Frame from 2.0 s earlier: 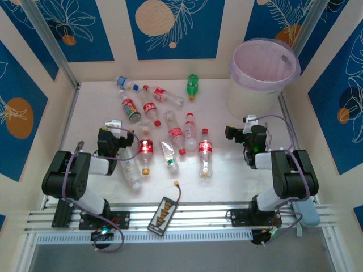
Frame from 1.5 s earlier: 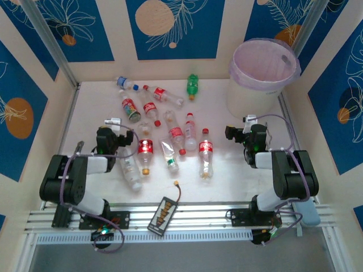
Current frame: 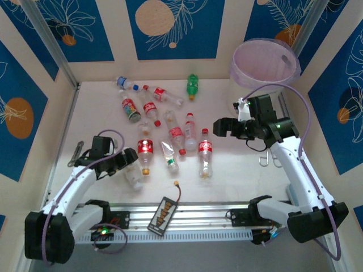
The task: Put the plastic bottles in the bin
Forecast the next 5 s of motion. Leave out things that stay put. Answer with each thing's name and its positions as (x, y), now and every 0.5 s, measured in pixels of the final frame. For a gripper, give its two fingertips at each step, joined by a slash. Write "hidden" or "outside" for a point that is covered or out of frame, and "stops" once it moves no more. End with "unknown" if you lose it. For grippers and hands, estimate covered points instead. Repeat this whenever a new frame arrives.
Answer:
clear bottle with white label: (130, 168) (130, 157) (130, 147) (136, 136) (146, 126) (166, 105) (217, 63) (255, 43) (257, 52) (260, 61) (261, 67)
robot's left gripper: (121, 167)/(135, 157) (123, 165)/(134, 158) (121, 153)/(130, 148) (137, 135)/(142, 128) (145, 127)/(149, 120) (140, 123)/(146, 111) (132, 135)/(145, 126) (129, 145)/(144, 137) stops
robot's right gripper: (216, 129)/(234, 131) (215, 127)/(232, 128) (205, 135)/(221, 133) (158, 144)/(171, 140) (145, 141)/(155, 139) (156, 133)/(165, 131) (212, 69)/(225, 68) (254, 55)/(268, 56) (256, 62)/(269, 64) (252, 76)/(264, 78) (249, 82)/(262, 84)

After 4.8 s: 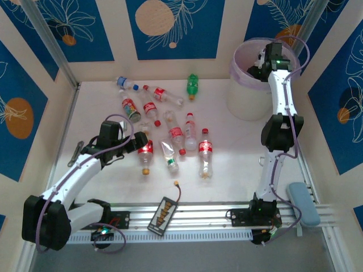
red-label bottle with yellow cap: (145, 147) (145, 147) (145, 147) (145, 147) (146, 146) (149, 141) (155, 130) (160, 127) (168, 112) (220, 59) (258, 33)
robot's left gripper: (129, 147)/(145, 140) (130, 149)/(146, 141) (131, 145)/(148, 138) (134, 141)/(152, 137) (140, 138)/(153, 135) (141, 134)/(151, 132) (149, 119)/(156, 114) (155, 118)/(159, 111) (148, 119)/(156, 109) (143, 130)/(155, 122) (143, 134)/(155, 126)
robot's right gripper: (250, 79)/(262, 81) (247, 80)/(263, 83) (249, 67)/(269, 69) (231, 72)/(255, 69) (201, 136)/(218, 133) (186, 146)/(200, 142) (158, 146)/(170, 143) (154, 140)/(162, 139) (160, 132)/(169, 130) (203, 79)/(216, 77) (248, 46)/(262, 48)

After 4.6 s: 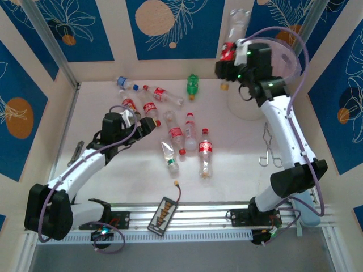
red-label bottle with yellow cap: (233, 47) (264, 30) (272, 42) (264, 53) (263, 62) hidden hidden hidden hidden hidden hidden
robot's left gripper: (143, 132)/(155, 124) (143, 134)/(155, 126) (142, 135)/(155, 128) (142, 137)/(155, 130) (142, 138)/(155, 130) (142, 138)/(155, 131) (144, 138)/(157, 131) (154, 136)/(170, 131) (158, 145)/(174, 141) (158, 148)/(173, 145) (161, 147)/(172, 145)
robot's right gripper: (219, 66)/(233, 65) (250, 46)/(264, 48) (259, 56)/(271, 58) (253, 67)/(265, 69) (251, 68)/(267, 71) (250, 63)/(270, 66) (252, 46)/(277, 46) (221, 91)/(244, 89) (219, 125)/(239, 126) (216, 131)/(236, 133) (207, 140)/(225, 141)

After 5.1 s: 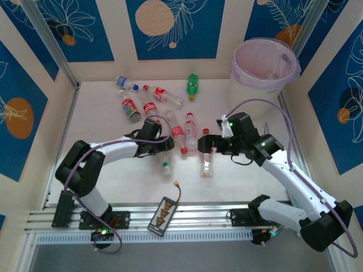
clear bottle with green and white label: (164, 158) (171, 145) (176, 137) (179, 133) (187, 124) (220, 92) (258, 61) (265, 51) (265, 51) (259, 62) (256, 68)
robot's left gripper: (161, 148)/(172, 145) (165, 133)/(174, 129) (170, 126)/(178, 121) (172, 127)/(181, 119) (161, 131)/(170, 121) (150, 138)/(162, 129) (149, 140)/(162, 132) (151, 142)/(164, 133) stops
robot's right gripper: (200, 145)/(218, 146) (177, 154)/(189, 155) (175, 148)/(182, 150) (176, 146)/(181, 146) (183, 143)/(189, 143) (212, 104)/(220, 104) (258, 66)/(266, 68) (266, 53)/(273, 55) (258, 65)/(265, 67) (253, 73)/(260, 74) (250, 71)/(263, 74)

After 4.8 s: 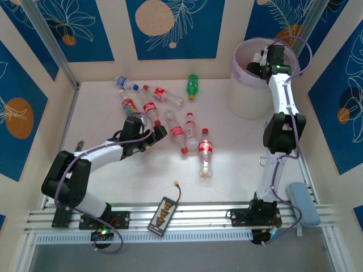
cola bottle with red cap: (205, 154) (205, 154) (205, 154) (205, 154) (205, 154) (205, 154) (205, 154) (206, 152) (210, 136) (214, 119) (225, 95)
robot's left gripper: (152, 142)/(165, 133) (152, 142)/(165, 133) (152, 137)/(166, 128) (151, 138)/(165, 129) (153, 142)/(166, 134) (158, 144)/(170, 135) (159, 144)/(171, 136) stops
robot's right gripper: (250, 72)/(262, 75) (250, 65)/(267, 68) (250, 49)/(274, 50) (219, 88)/(242, 87) (207, 145)/(226, 144) (199, 165)/(217, 165) (199, 167)/(215, 167) (201, 160)/(217, 160) (206, 155)/(216, 155) (206, 149)/(216, 149) (219, 96)/(229, 95)

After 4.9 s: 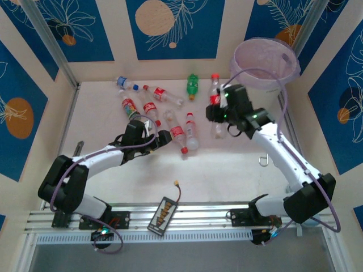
cola bottle with red cap: (217, 107) (247, 64) (267, 41) (266, 48) (263, 57) (260, 66) (257, 73) stops
robot's left gripper: (158, 146)/(171, 138) (159, 143)/(172, 136) (158, 144)/(172, 136) (159, 144)/(172, 137) (158, 145)/(172, 137) (159, 145)/(172, 137) (159, 145)/(172, 137) (159, 141)/(173, 134) (152, 138)/(167, 132) (147, 139)/(162, 133) (146, 145)/(160, 138)
robot's right gripper: (210, 112)/(221, 111) (243, 62)/(254, 62) (259, 44)/(269, 44) (258, 52)/(268, 53) (255, 61)/(267, 63) (252, 63)/(269, 65) (252, 60)/(272, 63) (257, 45)/(281, 46) (226, 79)/(249, 77) (198, 118)/(213, 115) (191, 135)/(204, 134)

